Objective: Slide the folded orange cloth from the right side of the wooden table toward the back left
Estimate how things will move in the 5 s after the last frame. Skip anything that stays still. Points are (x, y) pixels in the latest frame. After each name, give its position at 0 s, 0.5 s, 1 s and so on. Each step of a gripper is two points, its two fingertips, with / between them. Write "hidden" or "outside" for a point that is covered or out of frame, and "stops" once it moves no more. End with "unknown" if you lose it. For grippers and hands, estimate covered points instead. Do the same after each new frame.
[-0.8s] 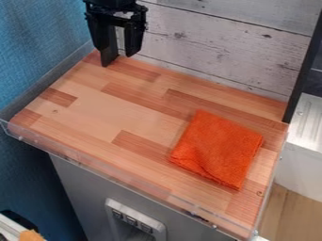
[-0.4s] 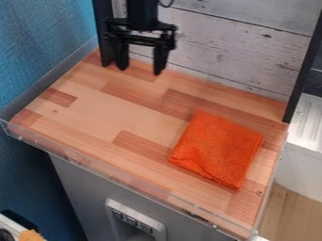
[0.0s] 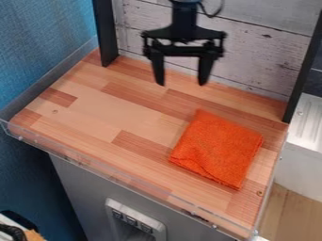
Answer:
folded orange cloth: (217, 149) (217, 149) (217, 149) (217, 149) (217, 149) (217, 149) (217, 149) (193, 138) (160, 123) (131, 112) (119, 110)
black robot gripper: (162, 85)/(202, 85) (194, 97)/(232, 90) (219, 104)/(253, 95) (231, 105)/(259, 96) (238, 128)/(249, 124) (235, 149)/(239, 147) (224, 158)/(229, 156) (193, 148)/(198, 147) (153, 129)/(158, 129) (120, 117)/(125, 118) (107, 116)/(111, 117)

